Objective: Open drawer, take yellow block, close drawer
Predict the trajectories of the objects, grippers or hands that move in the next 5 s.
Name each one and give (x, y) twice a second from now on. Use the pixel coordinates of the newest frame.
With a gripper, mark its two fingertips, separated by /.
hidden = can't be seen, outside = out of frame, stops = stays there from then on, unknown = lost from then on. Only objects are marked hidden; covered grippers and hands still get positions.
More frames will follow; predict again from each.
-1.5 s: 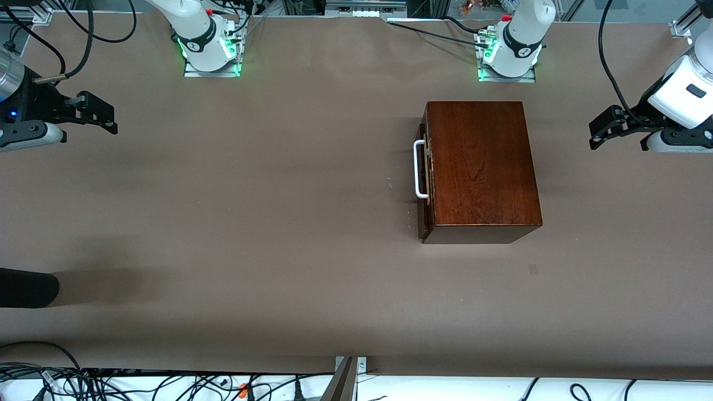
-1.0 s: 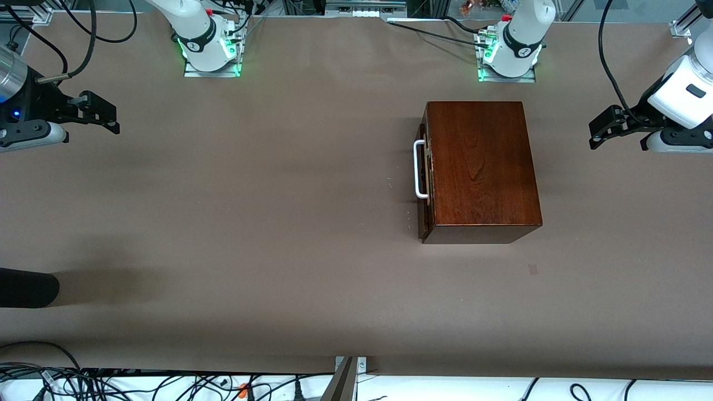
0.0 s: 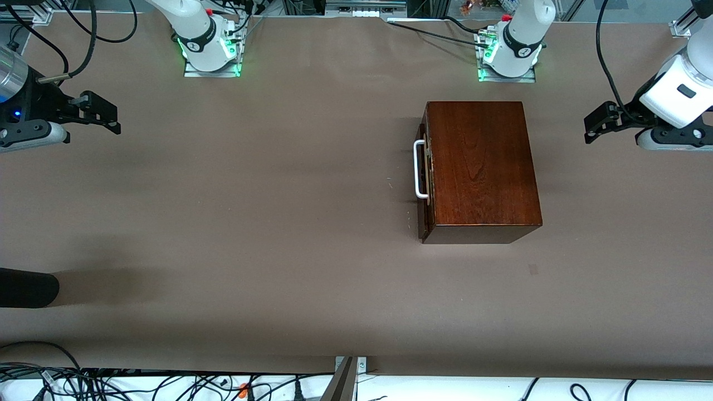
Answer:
wooden drawer with white handle: (472, 170) (472, 170) (472, 170) (472, 170) (472, 170) (472, 170) (472, 170) (472, 170) (472, 170) (468, 170) (457, 170)
robot's left gripper: (588, 139)/(635, 140) (559, 135)/(605, 140) (488, 162)/(529, 167) (408, 159)/(444, 162) (400, 166)/(433, 168) (396, 164)/(428, 166) (394, 165)/(425, 167) (394, 166)/(425, 168) (391, 168)/(420, 169) (384, 170)/(413, 170) (371, 173)/(401, 173)

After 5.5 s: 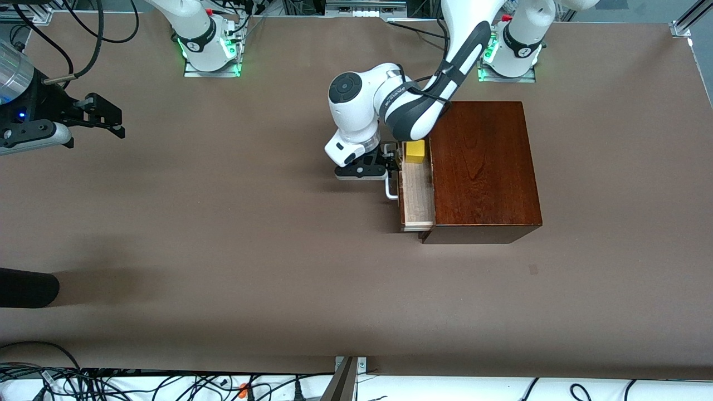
robot's left gripper: (358, 174)/(389, 174) (353, 174)/(384, 174) (355, 169)/(389, 168) (443, 159)/(485, 156) (532, 155)/(576, 153) (596, 145)/(642, 148) (595, 134)/(641, 137) (596, 134)/(643, 136) (597, 135)/(644, 137) (596, 134)/(643, 137) (589, 133)/(636, 137)
robot's right gripper: (74, 143)/(121, 134) (74, 143)/(120, 135) (74, 143)/(120, 134) (75, 143)/(121, 134) (75, 143)/(121, 135) (75, 144)/(122, 135) (109, 144)/(153, 132) (224, 161)/(257, 135) (319, 137)/(338, 105) (385, 139)/(393, 108) (411, 153)/(415, 124)

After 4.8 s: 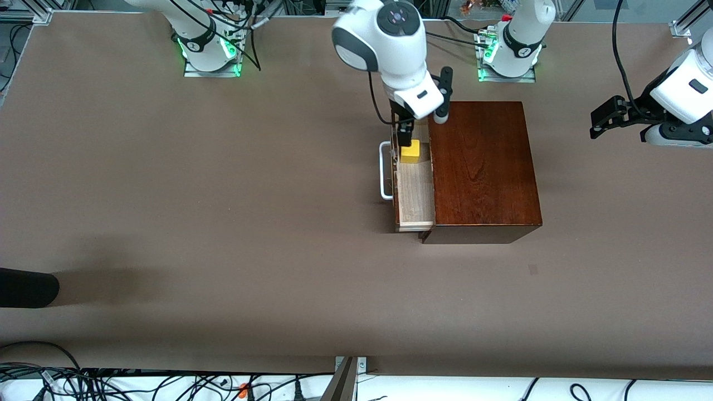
yellow block: (410, 150) (410, 150) (411, 146) (411, 143) hidden hidden (194, 216) (182, 223) (183, 228) (189, 230) (191, 231)
robot's left gripper: (593, 134)/(640, 137) (582, 131)/(630, 137) (584, 132)/(631, 136) (584, 132)/(631, 137) (585, 132)/(632, 136) (586, 132)/(634, 136) (588, 132)/(635, 137) (562, 131)/(604, 138) (452, 117)/(487, 138) (378, 141)/(394, 176) (363, 154)/(363, 187)
robot's right gripper: (408, 144)/(412, 115) (413, 159)/(415, 131) (413, 158)/(414, 141) (417, 149)/(418, 132) (362, 152)/(374, 133) (232, 210)/(253, 195) (183, 225)/(203, 217) (164, 229)/(182, 226) (173, 235)/(190, 233) (178, 238)/(199, 236) (141, 216)/(176, 212)

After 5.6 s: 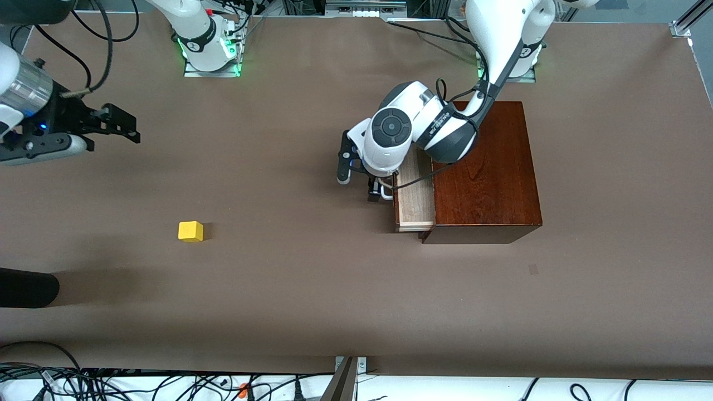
wooden drawer with white handle: (440, 170) (449, 170) (462, 170) (468, 170) stops
robot's left gripper: (375, 163)/(372, 193) (386, 164)/(383, 195) (407, 166)/(404, 198) (415, 168)/(413, 200) (421, 169)/(420, 201) (427, 169)/(426, 202) (424, 154)/(431, 188) (473, 138)/(500, 169) (552, 148)/(596, 166) (609, 154)/(657, 152) (600, 146)/(646, 144)
robot's right gripper: (95, 148)/(137, 140) (81, 146)/(125, 139) (64, 143)/(111, 138) (63, 146)/(108, 141) (63, 146)/(108, 142) (63, 148)/(108, 144) (66, 151)/(111, 147) (63, 155)/(109, 151) stops

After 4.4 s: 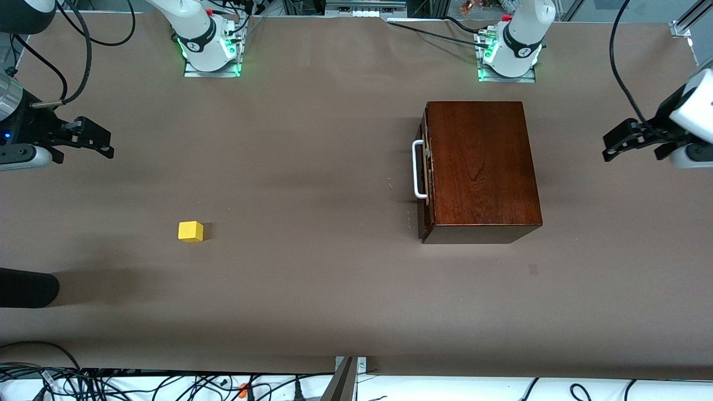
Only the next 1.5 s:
robot's left gripper: (607, 156)/(656, 154) (601, 146)/(647, 144) stops

